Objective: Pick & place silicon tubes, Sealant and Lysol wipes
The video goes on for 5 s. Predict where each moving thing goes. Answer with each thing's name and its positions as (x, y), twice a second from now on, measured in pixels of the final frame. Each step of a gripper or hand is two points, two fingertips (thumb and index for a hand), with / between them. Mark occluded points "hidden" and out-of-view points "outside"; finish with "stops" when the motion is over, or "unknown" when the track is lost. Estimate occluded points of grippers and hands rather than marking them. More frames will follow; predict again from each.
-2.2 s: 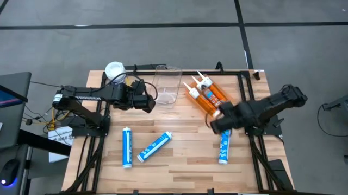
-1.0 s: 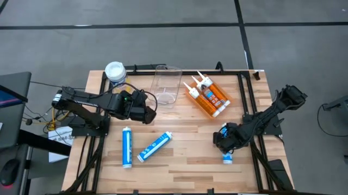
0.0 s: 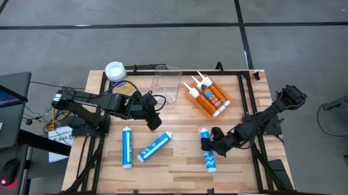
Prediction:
blue silicone tube: (208, 150) (189, 127) (184, 108) (184, 100) (183, 96) (182, 94) (181, 95) (181, 97) (181, 98) (179, 102) (174, 107)
robot's left gripper: (153, 104)/(160, 113) (164, 98)/(168, 105) (167, 91)/(171, 95) (167, 85)/(171, 88) (175, 89)/(178, 90) (178, 86)/(181, 87) (181, 88)/(184, 88) (182, 89)/(185, 89) (182, 89)/(185, 90) (181, 91)/(185, 94) (181, 92)/(184, 95)
robot's right gripper: (202, 148)/(208, 149) (182, 125)/(186, 124) (178, 106)/(181, 106) (179, 98)/(182, 99) (177, 94)/(180, 94) (175, 93)/(177, 93) (175, 94)/(178, 94) (175, 96)/(177, 96) (175, 96)/(177, 96) (175, 99)/(177, 99) (172, 101)/(174, 101)

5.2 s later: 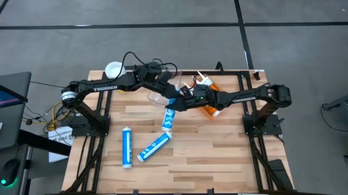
blue silicone tube: (172, 109) (171, 109) (171, 108) (169, 96) (166, 80) (165, 84) (165, 87) (165, 89) (169, 91) (172, 93) (172, 93)
robot's left gripper: (181, 94)/(184, 96) (179, 97)/(181, 98) (177, 96)/(180, 97) (171, 81)/(176, 81) (164, 61)/(169, 60) (166, 72)/(172, 72) (167, 74)/(173, 75) (167, 75)/(173, 76) (169, 73)/(175, 74) (149, 97)/(155, 104) (152, 127)/(158, 133)
robot's right gripper: (166, 105)/(168, 105) (165, 107)/(167, 106) (167, 108)/(170, 107) (181, 113)/(185, 111) (185, 115)/(189, 112) (186, 116)/(189, 114) (185, 116)/(188, 113) (185, 116)/(188, 113) (185, 116)/(188, 113) (186, 115)/(188, 112) (191, 118)/(194, 114)

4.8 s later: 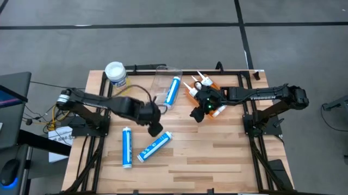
blue silicone tube: (154, 147) (154, 148) (155, 148) (155, 147) (155, 147) (157, 141) (161, 106) (165, 71) (165, 85) (165, 90) (165, 92)
robot's left gripper: (151, 118)/(157, 125) (152, 136)/(158, 142) (153, 139)/(159, 147) (155, 141)/(163, 150) (152, 143)/(160, 152) (156, 138)/(161, 143) (148, 104)/(155, 107) (164, 68)/(171, 69) (165, 80)/(171, 81) (164, 88)/(170, 90) (164, 88)/(172, 90)

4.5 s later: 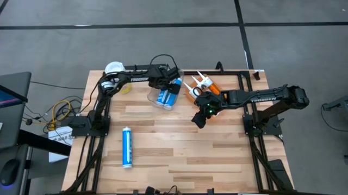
blue silicone tube: (127, 147) (127, 147) (127, 147) (127, 147) (129, 148) (136, 144) (153, 116) (158, 103) (160, 96) (162, 89) (161, 89)
robot's left gripper: (164, 88)/(170, 90) (164, 88)/(172, 90) (144, 96)/(155, 101) (123, 134)/(134, 135) (122, 146)/(132, 146) (131, 146)/(138, 145) (150, 122)/(157, 122) (161, 75)/(167, 76) (169, 79)/(174, 80) (164, 87)/(170, 89) (164, 88)/(173, 91)

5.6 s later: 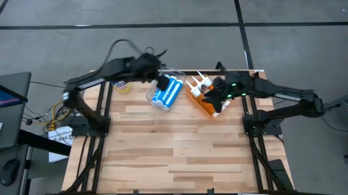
robot's left gripper: (159, 70)/(169, 77) (140, 92)/(148, 100) (140, 105)/(147, 112) (135, 99)/(141, 105) (135, 105)/(140, 111) (129, 99)/(133, 106) stops
robot's right gripper: (200, 102)/(201, 98) (220, 103)/(221, 99) (229, 110)/(228, 106) (233, 115)/(231, 110) (230, 118)/(228, 113) (231, 117)/(229, 112) (220, 117)/(219, 112) (218, 121)/(217, 116) stops

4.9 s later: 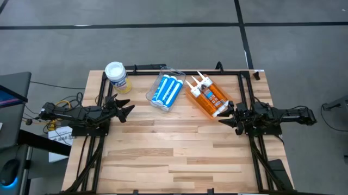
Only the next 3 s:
human hand: outside outside outside (1, 180)/(15, 171) (0, 179)/(10, 168) (0, 177)/(5, 166) (0, 177)/(5, 166)

